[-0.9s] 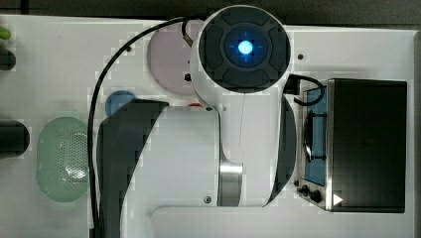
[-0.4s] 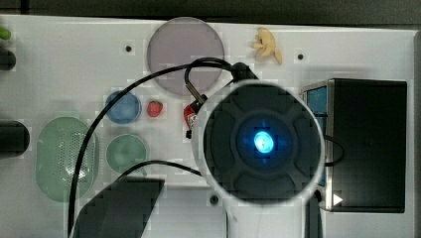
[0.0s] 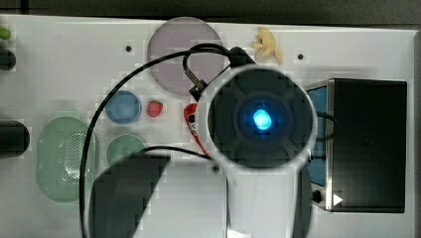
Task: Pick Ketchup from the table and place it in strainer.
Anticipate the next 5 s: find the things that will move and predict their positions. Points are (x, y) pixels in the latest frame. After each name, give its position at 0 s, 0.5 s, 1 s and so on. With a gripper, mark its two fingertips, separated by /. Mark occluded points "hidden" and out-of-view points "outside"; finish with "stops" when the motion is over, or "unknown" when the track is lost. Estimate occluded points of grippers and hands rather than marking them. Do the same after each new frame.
red ketchup bottle: (203, 131) (203, 131) (203, 131) (203, 131) (203, 131) (203, 131) (203, 130) hidden (184, 123) (122, 146) (103, 150)
gripper: (240, 135)/(207, 101) (226, 131)/(194, 116) (222, 121)/(190, 118) (217, 117)/(188, 120) (216, 130)/(190, 134) (215, 131)/(190, 135) (213, 130)/(194, 133) (214, 129)/(193, 132) (196, 121)/(169, 125) (125, 145)/(98, 146) (67, 166)/(41, 165)

